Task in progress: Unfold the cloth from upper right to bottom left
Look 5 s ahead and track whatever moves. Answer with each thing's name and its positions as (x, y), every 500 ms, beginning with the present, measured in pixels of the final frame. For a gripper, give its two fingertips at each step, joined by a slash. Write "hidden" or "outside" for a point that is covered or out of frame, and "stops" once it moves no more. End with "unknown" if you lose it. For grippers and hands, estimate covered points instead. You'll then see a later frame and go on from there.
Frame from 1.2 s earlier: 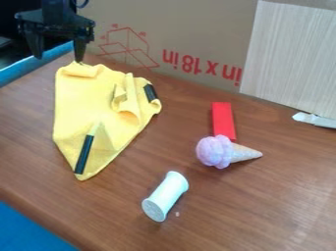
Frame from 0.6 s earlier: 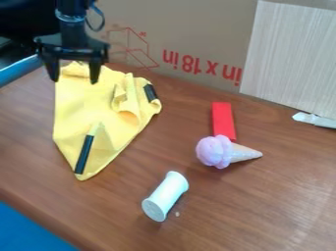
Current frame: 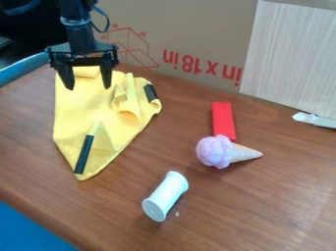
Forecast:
yellow cloth with black tape: (100, 114) (100, 114) (100, 114) (100, 114) (100, 114) (100, 114) (100, 114) (101, 113) (95, 110) (82, 106) (64, 111)
black robot gripper: (70, 90)/(107, 89) (60, 87)/(95, 82) (78, 96)/(113, 91) (96, 105)/(131, 100) (110, 107)/(143, 104) (121, 102)/(145, 100) (126, 100)/(136, 99) (95, 93)/(103, 92) (46, 93)/(53, 91) (8, 96)/(10, 94) outside

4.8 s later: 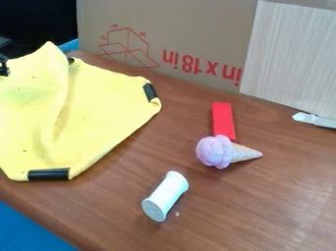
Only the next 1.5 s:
yellow cloth with black tape: (67, 113) (60, 111) (60, 114) (60, 114)

